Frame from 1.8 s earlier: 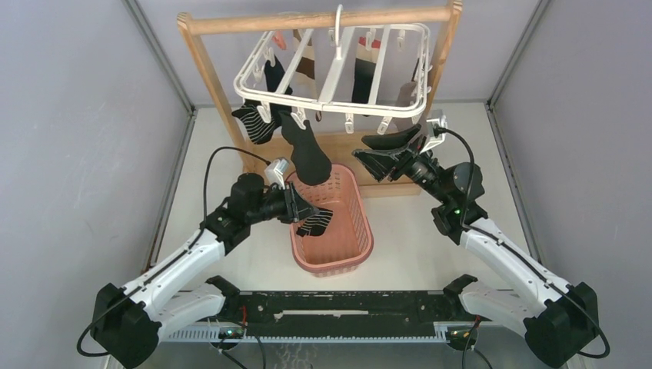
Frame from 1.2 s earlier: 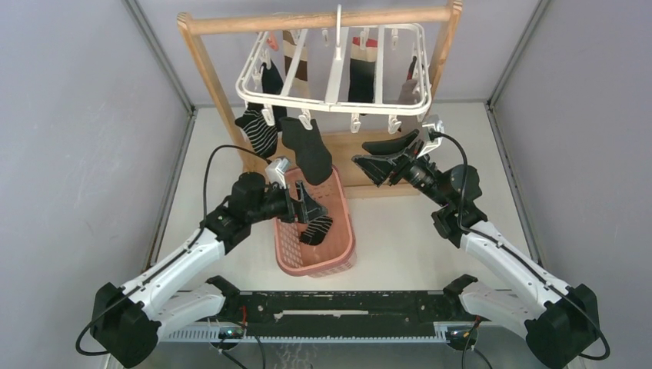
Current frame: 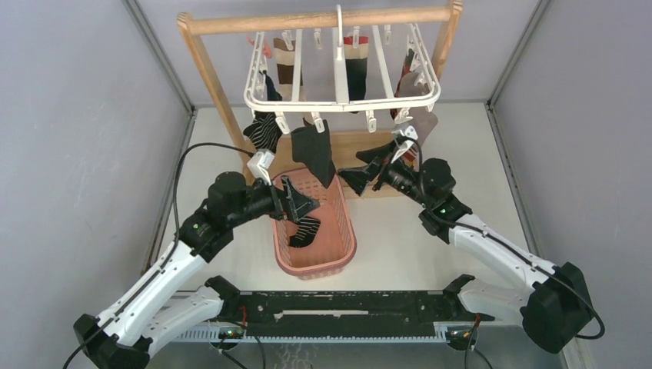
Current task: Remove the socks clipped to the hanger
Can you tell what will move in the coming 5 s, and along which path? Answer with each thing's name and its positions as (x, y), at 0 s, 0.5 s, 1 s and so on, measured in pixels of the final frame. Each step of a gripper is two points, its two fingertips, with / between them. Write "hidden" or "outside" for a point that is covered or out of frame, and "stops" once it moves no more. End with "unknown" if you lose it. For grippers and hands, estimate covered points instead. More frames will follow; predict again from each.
plain black sock: (314, 152) (319, 152) (320, 152) (322, 152) (325, 151) (326, 151) (325, 152) (325, 153) (329, 155) stops
robot's left gripper: (298, 199)/(318, 203) (279, 198)/(302, 201) (277, 201)/(300, 203) (276, 201)/(299, 204) (275, 200)/(298, 203) (277, 197)/(297, 203) (280, 179)/(295, 188) (288, 146)/(305, 156) (303, 122)/(328, 131) (298, 112)/(325, 125) (306, 121)/(331, 135)
robot's right gripper: (338, 170)/(355, 154) (315, 181)/(336, 161) (316, 171)/(342, 155) (318, 166)/(339, 154) (324, 163)/(334, 157) (331, 158)/(332, 158) (330, 166)/(330, 166) (330, 171)/(330, 171) (334, 170)/(334, 170) stops

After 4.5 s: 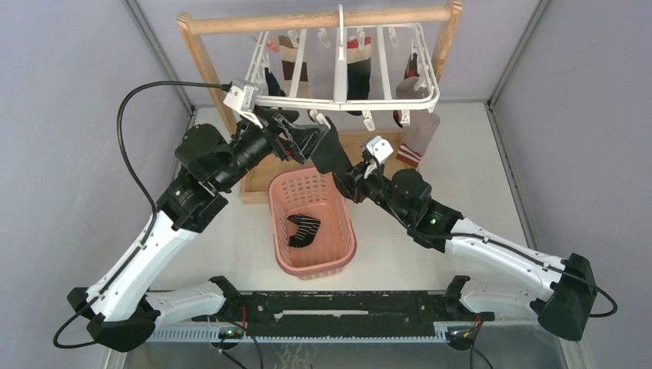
robot's left gripper: (298, 112)/(325, 125) (306, 121)/(331, 135) (297, 118)/(321, 133) (300, 115)/(322, 127) (301, 118)/(329, 132) (295, 121)/(325, 138) (306, 122)/(336, 139) (309, 115)/(337, 130) (308, 114)/(333, 124) (307, 111)/(328, 119) (311, 111)/(328, 117)

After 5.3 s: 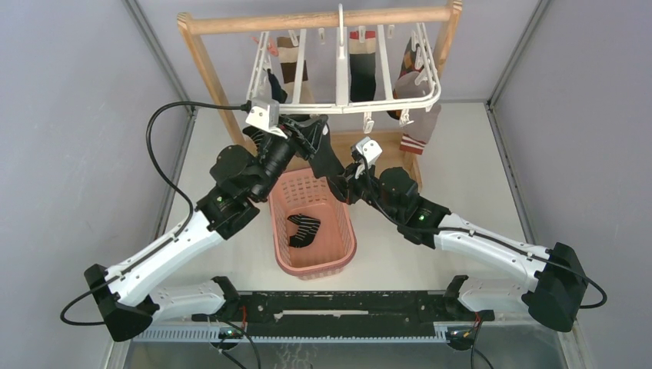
plain black sock: (327, 160) (329, 164) (336, 184) (327, 200) (317, 218) (311, 229) stops
robot's left gripper: (314, 111)/(325, 115) (321, 113)/(321, 113) (320, 113)/(320, 113) (305, 109)/(322, 115) (300, 120)/(325, 128) (285, 136)/(315, 147) (263, 160)/(292, 169) (244, 174)/(274, 177) (236, 162)/(268, 160) (244, 149)/(275, 150) (247, 141)/(274, 142)
robot's right gripper: (331, 175)/(331, 175) (331, 175)/(331, 175) (326, 182)/(326, 182) (318, 198)/(318, 198) (309, 214)/(309, 214) (309, 227)/(313, 223) (304, 231)/(316, 218) (309, 238)/(328, 216) (332, 250)/(350, 229) (346, 249)/(363, 232) (348, 250)/(365, 233)

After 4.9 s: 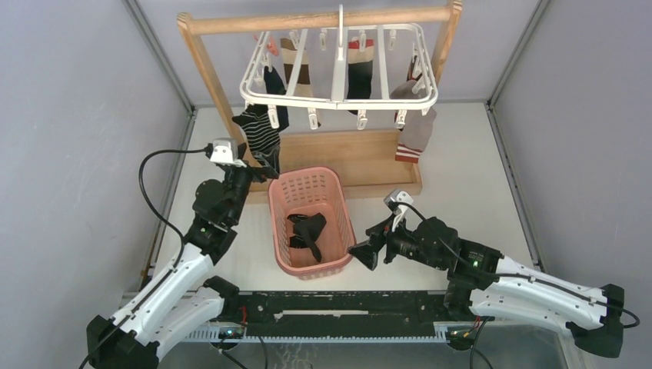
black striped sock: (257, 130) (258, 130) (259, 129) (260, 132) (260, 137) (261, 142) (262, 144) (267, 148) (274, 150) (285, 153) (293, 155)
robot's left gripper: (246, 143)/(276, 145) (248, 133)/(271, 135) (264, 132)/(273, 134) (269, 137)/(269, 137) (264, 140)/(264, 140) (269, 145)/(269, 145) (271, 147)/(271, 147) (276, 150)/(276, 150) (284, 153)/(284, 153) (298, 157)/(298, 157) (305, 159)/(305, 159)
robot's right gripper: (349, 249)/(365, 233) (347, 251)/(363, 235) (346, 252)/(362, 236) (345, 253)/(361, 237) (343, 253)/(359, 238) (346, 252)/(362, 236) (350, 250)/(366, 235) (350, 249)/(367, 235) (351, 249)/(367, 234) (353, 247)/(370, 232) (341, 234)/(360, 215)

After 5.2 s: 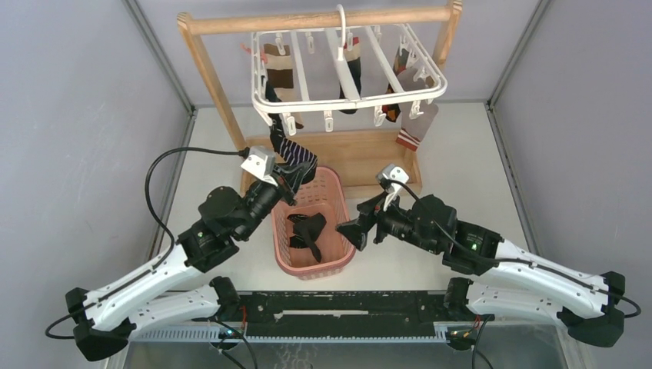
black striped sock: (294, 156) (293, 159) (288, 158) (281, 156) (277, 154) (274, 151) (274, 149) (272, 149) (276, 151) (280, 153) (281, 156)
robot's left gripper: (308, 162)/(308, 162) (310, 167)/(310, 167) (296, 169)/(297, 170) (288, 169)/(299, 172) (278, 163)/(294, 167) (271, 161)/(289, 164) (262, 150)/(280, 153) (273, 147)/(273, 147) (278, 140)/(278, 140) (283, 151)/(283, 151) (286, 155)/(286, 155)
robot's right gripper: (337, 226)/(356, 207) (334, 211)/(355, 193) (334, 206)/(354, 189) (333, 211)/(353, 195) (334, 216)/(354, 200) (334, 218)/(354, 202) (334, 220)/(354, 205) (335, 219)/(355, 204) (331, 209)/(350, 196) (315, 196)/(335, 179) (297, 191)/(317, 166)

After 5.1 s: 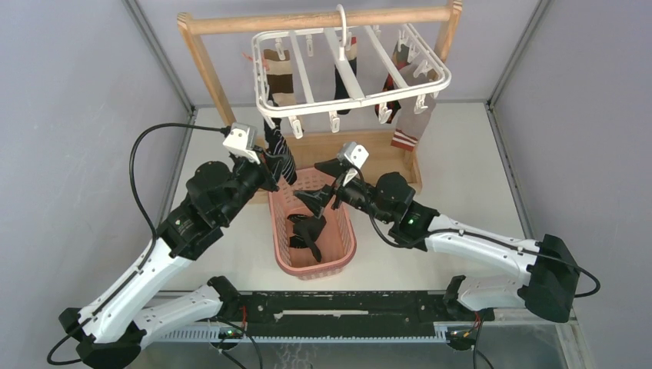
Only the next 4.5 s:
black striped sock: (281, 156) (282, 156) (279, 155) (280, 154) (280, 154) (283, 152) (275, 146) (267, 141) stops
robot's left gripper: (286, 155)/(286, 155) (285, 156)/(285, 156) (285, 159)/(285, 159) (282, 159)/(284, 160) (274, 159)/(290, 163) (258, 155)/(279, 161) (242, 137)/(265, 140) (229, 131)/(253, 132) (233, 122)/(260, 124) (239, 115)/(268, 120)
robot's right gripper: (295, 190)/(314, 165) (279, 183)/(296, 157) (276, 178)/(291, 155) (281, 166)/(283, 163) (283, 164)/(283, 164) (285, 167)/(285, 167) (281, 157)/(281, 157) (273, 160)/(273, 160) stops

